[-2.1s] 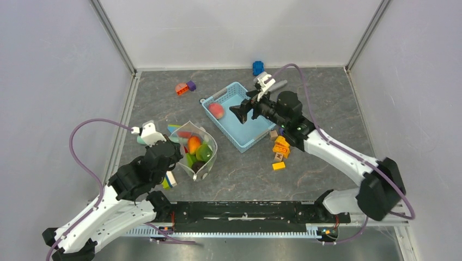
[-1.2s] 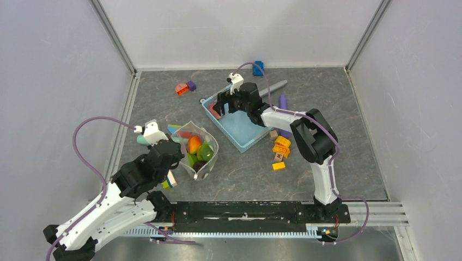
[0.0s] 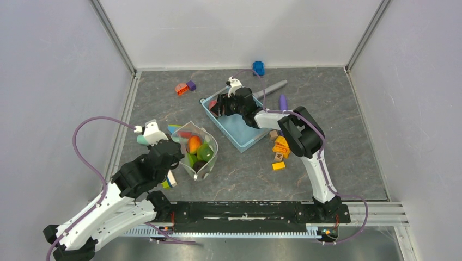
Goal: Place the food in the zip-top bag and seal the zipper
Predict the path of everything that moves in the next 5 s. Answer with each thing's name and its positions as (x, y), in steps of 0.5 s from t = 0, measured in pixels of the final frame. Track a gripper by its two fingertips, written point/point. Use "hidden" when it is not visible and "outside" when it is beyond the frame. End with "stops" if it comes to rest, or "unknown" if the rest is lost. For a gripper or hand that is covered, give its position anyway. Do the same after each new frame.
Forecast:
pink-red peach: (216, 107) (222, 106) (218, 110) (203, 131) (199, 141) (200, 146) (198, 156) (193, 157) (196, 156) (223, 161) (254, 166)
clear polka-dot zip-top bag: (195, 150) (195, 150) (195, 150) (196, 152) (196, 154) (196, 153) (197, 153) (200, 154) (205, 154) (232, 160) (260, 166)
orange toy fruit: (193, 144) (193, 144) (193, 144) (195, 145) hidden hidden (196, 143) (198, 143) (200, 143) (217, 144) hidden
green toy pepper: (204, 152) (204, 152) (204, 153) (205, 156) (205, 159) (206, 157) (206, 158) (208, 158) (211, 158) (237, 161) (262, 161)
light green toy vegetable: (191, 159) (191, 159) (191, 159) (191, 160) (191, 160) (191, 160) (191, 160) hidden (191, 169) (217, 173) (246, 178)
dark purple toy fruit: (198, 166) (198, 166) (198, 167) (198, 169) (198, 170) (200, 168) (199, 169) (199, 170) (203, 169) (229, 175) (249, 180)
red toy chili: (186, 149) (186, 149) (186, 149) (186, 150) hidden hidden hidden hidden hidden hidden (238, 173)
robot's left gripper: (179, 144)/(179, 144) (179, 144)/(179, 144) (180, 144)/(180, 144) (183, 144)/(183, 144) (184, 143)/(184, 143) (184, 143)/(184, 143) (184, 143)/(184, 143) (185, 143)/(185, 143) (190, 143)/(190, 143) (223, 147)/(224, 147) (244, 144)/(255, 152)
robot's right gripper: (212, 109)/(223, 106) (219, 109)/(229, 105) (215, 114)/(225, 102) (200, 142)/(205, 124) (197, 151)/(201, 132) (198, 151)/(204, 130) (200, 153)/(207, 129) (202, 141)/(213, 119) (206, 134)/(206, 134) (232, 142)/(232, 142) (274, 138)/(274, 138)

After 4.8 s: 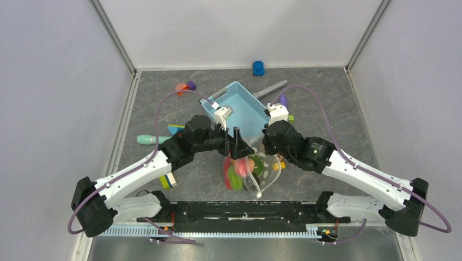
pink-red peach: (244, 167) (276, 165) (274, 148) (273, 137) (274, 136) (274, 137) (275, 138) (274, 139) (258, 148) (249, 152) (248, 153)
clear polka-dot zip-top bag: (251, 169) (278, 162) (281, 149) (280, 143) (280, 142) (281, 143) (282, 143) (280, 145) (260, 155) (249, 161) (247, 163)
orange toy fruit: hidden (261, 155) (285, 138) hidden hidden hidden (287, 137) (287, 138) hidden hidden hidden
green toy pepper: (256, 165) (276, 152) (288, 148) (289, 148) (289, 150) (290, 152) (291, 153) (290, 153) (270, 161) (259, 169) (256, 171)
light green toy vegetable: (235, 178) (270, 177) (275, 160) (288, 155) (291, 155) (290, 157) (290, 159) (287, 160) (248, 169) (232, 174) (232, 176)
dark purple toy fruit: (249, 180) hidden (277, 158) (274, 153) (274, 153) (274, 155) (275, 156) (273, 157) (254, 166) (245, 170) (244, 171)
red toy chili: (227, 173) (260, 173) hidden hidden hidden hidden hidden hidden (225, 175) hidden hidden
robot's left gripper: (241, 145)/(253, 151) (238, 147)/(246, 165) (252, 160)/(258, 180) (244, 155)/(256, 174) (232, 152)/(247, 168) (246, 140)/(260, 155) (256, 142)/(264, 154) (263, 150)/(263, 150) (248, 154)/(248, 154) (232, 159)/(232, 159) (231, 162)/(231, 162)
robot's right gripper: (264, 140)/(264, 140) (289, 128)/(289, 128) (299, 120)/(299, 120) (296, 116)/(296, 116) (298, 118)/(298, 118) (303, 121)/(303, 121) (305, 122)/(305, 122) (306, 123)/(306, 123) (293, 131)/(298, 130) (256, 148)/(263, 124) (239, 165)/(232, 139)

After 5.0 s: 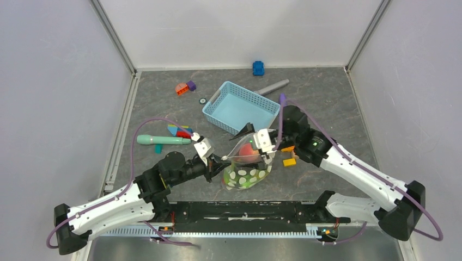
pink-red peach: (248, 153) hidden hidden hidden (244, 157) (240, 154) (234, 151) (229, 149) (227, 150) (229, 149) (232, 151)
clear polka-dot zip-top bag: (247, 164) (248, 167) (247, 168) (245, 169) (242, 168) (237, 165) (230, 161) (225, 158) (224, 159) (225, 160) (228, 160)
green toy pepper: (256, 172) (257, 172) (256, 172) (255, 173) (251, 172) (245, 171) (238, 169) (232, 167) stops
light green toy vegetable: (232, 177) (232, 177) (231, 178) (229, 178) (225, 175) (219, 168) (213, 162) (207, 158) (207, 158) (209, 160) (213, 158)
dark purple toy fruit: (244, 171) (244, 172) (243, 172) (241, 173) (238, 171) (232, 167) (225, 164) (219, 162) (217, 162) (219, 163) (221, 164)
robot's left gripper: (231, 162)/(231, 162) (231, 163)/(231, 163) (231, 164)/(231, 164) (229, 164)/(229, 164) (226, 161)/(226, 161) (216, 152)/(216, 152) (208, 146)/(208, 146) (199, 143)/(199, 143) (196, 142)/(196, 142) (204, 146)/(204, 146) (207, 147)/(207, 147)
robot's right gripper: (237, 166)/(229, 141) (226, 166)/(221, 153) (223, 161)/(222, 158) (224, 160)/(223, 158) (228, 155)/(227, 153) (232, 146)/(233, 144) (243, 144)/(243, 142) (252, 144)/(253, 143) (260, 148)/(261, 146) (252, 162)/(262, 141) (237, 163)/(240, 142)

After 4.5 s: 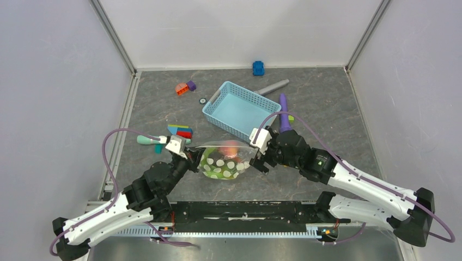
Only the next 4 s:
pink-red peach: (229, 149) (233, 151) (237, 153) (259, 121) (325, 97) (319, 99) (325, 123) (327, 126) (327, 127)
clear polka-dot zip-top bag: (225, 160) (228, 160) (232, 159) (249, 122) (316, 93) (314, 92) (325, 115) stops
orange toy fruit: hidden hidden hidden hidden (317, 107) (305, 109) stops
green toy pepper: (231, 169) (232, 170) (234, 171) (238, 143) hidden hidden (328, 110) stops
light green toy vegetable: (209, 160) (213, 158) (216, 156) (235, 125) (308, 93) (308, 87) (317, 104) stops
robot's left gripper: (205, 146)/(205, 146) (207, 147)/(207, 147) (196, 142)/(213, 150) (184, 140)/(202, 145) (186, 140)/(204, 145) (189, 142)/(208, 146) (189, 142)/(208, 146) (183, 141)/(203, 141) (176, 142)/(197, 138)
robot's right gripper: (251, 162)/(260, 141) (236, 163)/(239, 142) (235, 154)/(235, 154) (261, 106)/(261, 106) (322, 81)/(322, 81) (325, 91)/(325, 91) (329, 135)/(338, 143) (342, 127)/(361, 141) (337, 134)/(358, 146)

